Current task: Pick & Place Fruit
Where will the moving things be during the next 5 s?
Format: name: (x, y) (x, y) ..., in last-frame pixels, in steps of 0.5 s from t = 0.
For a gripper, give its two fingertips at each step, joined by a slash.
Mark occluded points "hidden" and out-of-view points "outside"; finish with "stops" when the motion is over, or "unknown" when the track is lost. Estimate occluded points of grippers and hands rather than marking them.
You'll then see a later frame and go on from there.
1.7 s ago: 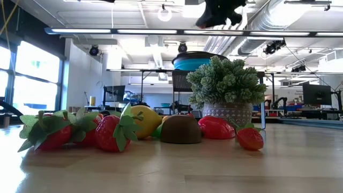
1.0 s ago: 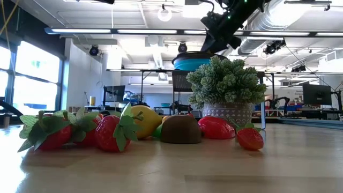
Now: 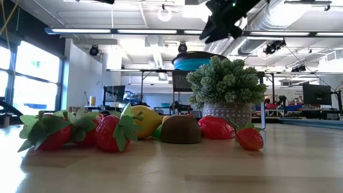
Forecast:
robot's left gripper: (115, 2)/(115, 2) (115, 2)/(115, 2) (116, 0)/(116, 0) outside outside (122, 7)/(122, 7) stops
robot's right gripper: (201, 37)/(205, 41) (200, 25)/(202, 28) (194, 9)/(196, 12) outside outside outside outside (241, 33)/(241, 33) (268, 55)/(269, 55) (265, 52)/(273, 65) (239, 97)/(252, 108)

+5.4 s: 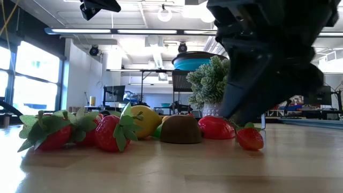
small red strawberry: (250, 138) (250, 138) (246, 128) (242, 117) (238, 107) (223, 71) (208, 36) (193, 12) (195, 26) (201, 40) hidden
robot's right gripper: (221, 115)/(235, 123) (222, 118)/(233, 124) (221, 126)/(230, 131) (225, 128)/(225, 129) (215, 98)/(215, 98) (199, 13)/(199, 13) outside (188, 9)/(188, 9) (193, 22)/(193, 22) (199, 36)/(199, 36) (202, 54)/(202, 54)

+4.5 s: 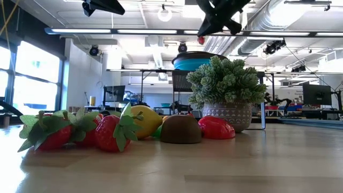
robot's left gripper: (125, 13)/(125, 13) (125, 13)/(125, 13) (125, 13)/(125, 13) (125, 13)/(125, 13) (125, 13)/(125, 13) (125, 13)/(125, 13) (122, 17)/(122, 17) (115, 27)/(115, 27) (95, 44)/(95, 44) (88, 59)/(88, 59) (76, 67)/(76, 67)
robot's right gripper: (199, 36)/(199, 36) (202, 54)/(202, 54) (202, 58)/(202, 58) (199, 57)/(202, 58) (194, 38)/(195, 39) (196, 18)/(196, 19) (193, 10)/(194, 12) (202, 10)/(202, 10) (207, 11)/(207, 11) stops

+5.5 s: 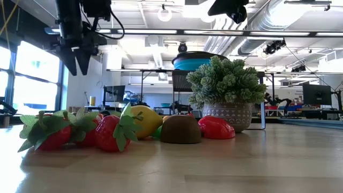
small orange fruit: hidden hidden hidden hidden hidden hidden hidden hidden hidden (93, 110) (118, 75)
robot's left gripper: (75, 74)/(85, 74) (72, 77)/(88, 77) (74, 85)/(90, 85) (76, 103)/(94, 101) (77, 108)/(95, 106) (80, 112)/(98, 109) (79, 121)/(98, 119) (80, 122)/(94, 121) (79, 122)/(89, 122) (81, 123)/(89, 122) (120, 83)/(126, 77)

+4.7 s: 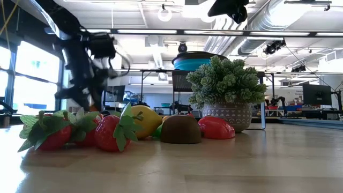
small orange fruit: (93, 110) (135, 51) (148, 13) hidden hidden hidden hidden hidden hidden hidden (189, 21)
robot's left gripper: (92, 114)/(100, 111) (138, 56)/(141, 48) (155, 9)/(155, 1) outside outside outside outside outside outside outside outside
robot's right gripper: (208, 15)/(208, 15) (208, 14)/(208, 14) outside outside outside outside outside outside outside outside (188, 14)/(188, 14)

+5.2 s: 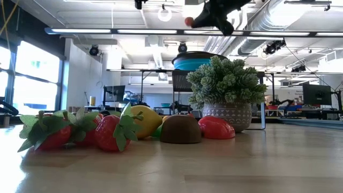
small orange fruit: (189, 21) (190, 36) (191, 50) hidden hidden hidden hidden hidden hidden hidden hidden
robot's left gripper: outside outside outside (165, 1)/outside (164, 0)/outside (148, 6)/outside (111, 43)/(122, 38) (92, 65)/(105, 65) (91, 83)/(104, 84) (82, 85)/(90, 86) (80, 61)/(84, 60)
robot's right gripper: (192, 25)/(192, 25) (196, 36)/(196, 36) (198, 54)/(198, 54) (204, 62)/(204, 62) (203, 50)/(205, 52) (206, 18)/(206, 18) (205, 11)/(205, 11) stops

